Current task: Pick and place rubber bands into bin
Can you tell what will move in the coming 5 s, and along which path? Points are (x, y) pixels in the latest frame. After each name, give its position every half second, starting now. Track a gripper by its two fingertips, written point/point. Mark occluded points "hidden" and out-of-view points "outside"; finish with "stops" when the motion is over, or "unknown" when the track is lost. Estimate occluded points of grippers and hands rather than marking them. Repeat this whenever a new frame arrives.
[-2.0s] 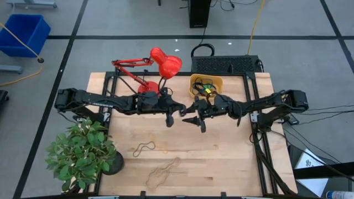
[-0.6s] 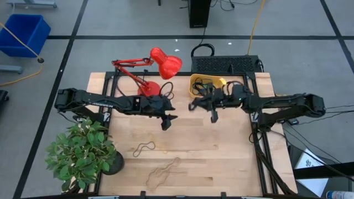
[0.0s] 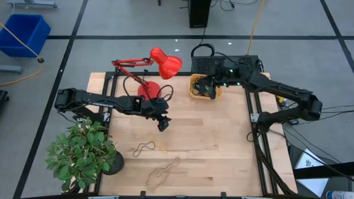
robot's left gripper: (168, 112)/(171, 119) (168, 112)/(171, 119) (168, 112)/(171, 119) (168, 111)/(171, 118) (168, 111)/(171, 118) (168, 113)/(171, 119) (168, 129)/(166, 137) (163, 145)/(160, 153) (163, 146)/(161, 151) (162, 148)/(162, 148) (164, 146)/(164, 146)
robot's right gripper: (198, 81)/(198, 81) (201, 86)/(201, 86) (207, 89)/(207, 89) (205, 89)/(207, 87) (209, 86)/(212, 82) (203, 86)/(205, 81) (202, 91)/(203, 85) (202, 89)/(204, 83) (201, 92)/(203, 87) stops

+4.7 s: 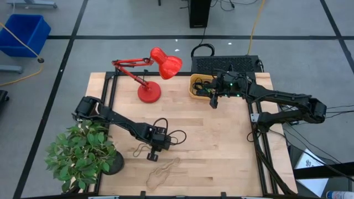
yellow rubber band: (160, 144) (164, 142) (171, 134) (180, 123) (186, 115) (186, 115) (186, 116) (193, 107) (199, 97) (205, 88) (205, 88)
robot's left gripper: (162, 148)/(162, 148) (166, 142)/(166, 142) (178, 122)/(178, 122) (184, 110)/(184, 110) (184, 108)/(184, 108) (185, 106)/(185, 107) (184, 105)/(184, 110) (173, 111)/(175, 117) stops
robot's right gripper: (201, 92)/(203, 87) (201, 92)/(203, 86) (197, 101)/(197, 96) (192, 113)/(192, 107) (187, 117)/(187, 111) (186, 113)/(186, 113) (187, 113)/(187, 113) (198, 89)/(198, 89) (207, 73)/(207, 73) (208, 84)/(208, 84) (208, 89)/(210, 87)

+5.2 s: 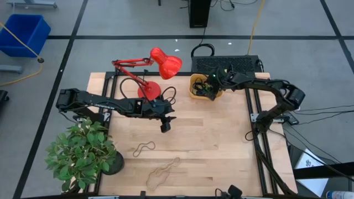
grey rubber band: (144, 148) (144, 148) (144, 148) (144, 148) (144, 148) (144, 148) (144, 148) (163, 136) (177, 124) (188, 113) (186, 112)
robot's left gripper: (175, 111)/(176, 117) (174, 114)/(175, 120) (160, 131)/(159, 137) (154, 138)/(152, 144) (153, 141)/(151, 145) (153, 143)/(153, 145) (155, 142)/(155, 143) (167, 134)/(167, 134) (181, 114)/(181, 114) (185, 108)/(185, 108) (184, 106)/(184, 106)
robot's right gripper: (208, 89)/(211, 85) (212, 78)/(216, 73) (214, 76)/(219, 71) (210, 76)/(214, 71) (210, 77)/(214, 72) (210, 77)/(214, 72) (210, 77)/(214, 72) (205, 90)/(206, 84) (200, 107)/(199, 101) (194, 113)/(193, 107) (187, 115)/(187, 110)

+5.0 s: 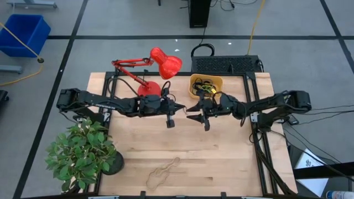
grey rubber band: (185, 112) (183, 114) (182, 116) (188, 113) (197, 100) (201, 94) (205, 88) stops
robot's left gripper: (184, 106)/(184, 106) (184, 105)/(184, 105) (184, 104)/(184, 106) (179, 105)/(180, 112) (169, 113)/(171, 120) (170, 113)/(172, 120) stops
robot's right gripper: (187, 115)/(187, 110) (183, 114)/(183, 112) (183, 113)/(183, 113) (185, 110)/(185, 110) (199, 88)/(199, 88) (206, 80)/(206, 80) (210, 87)/(210, 87) (216, 85)/(216, 85) (217, 83)/(217, 83) (211, 86)/(213, 83) (211, 83)/(215, 78)

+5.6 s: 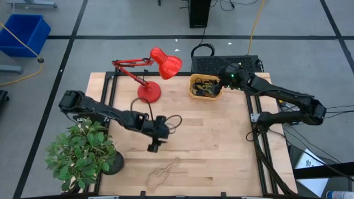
beige rubber band: (168, 166) (168, 166) (168, 166) (168, 166) (168, 166) (169, 162) (175, 142) (181, 128) (185, 123) stops
robot's left gripper: (168, 134)/(167, 141) (172, 149)/(170, 156) (175, 155)/(173, 163) (173, 156)/(171, 163) (171, 162)/(171, 164) (171, 161)/(171, 161) (177, 137)/(177, 137) (185, 118)/(185, 118) (185, 116)/(185, 116) (185, 112)/(185, 112) (185, 112)/(185, 112)
robot's right gripper: (209, 80)/(214, 75) (205, 86)/(209, 81) (205, 85)/(208, 80) (204, 84)/(208, 79) (204, 84)/(208, 79) (202, 89)/(205, 84) (198, 108)/(197, 102) (194, 117)/(193, 110) (189, 123)/(188, 117) (187, 127)/(185, 120) (186, 125)/(186, 122)

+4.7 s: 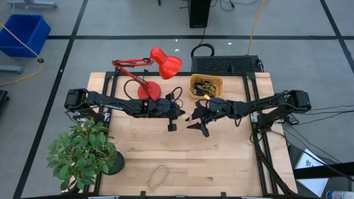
beige rubber band: (185, 120) (185, 122) (185, 124) (192, 118) (207, 90) (206, 87) stops
robot's left gripper: (185, 112)/(185, 112) (185, 112)/(185, 112) (185, 110)/(185, 113) (176, 113)/(177, 120) (175, 113)/(177, 120) (175, 113)/(177, 120) (175, 113)/(177, 120) (175, 113)/(177, 120) (176, 114)/(177, 121) (174, 137)/(171, 145) (169, 160)/(165, 167)
robot's right gripper: (187, 127)/(186, 121) (186, 124)/(186, 123) (186, 124)/(186, 124) (191, 114)/(191, 114) (209, 82)/(209, 82) (209, 83)/(209, 83) (207, 89)/(207, 89) (207, 91)/(210, 86) (210, 84)/(214, 78) (212, 81)/(216, 75) (210, 82)/(214, 75)

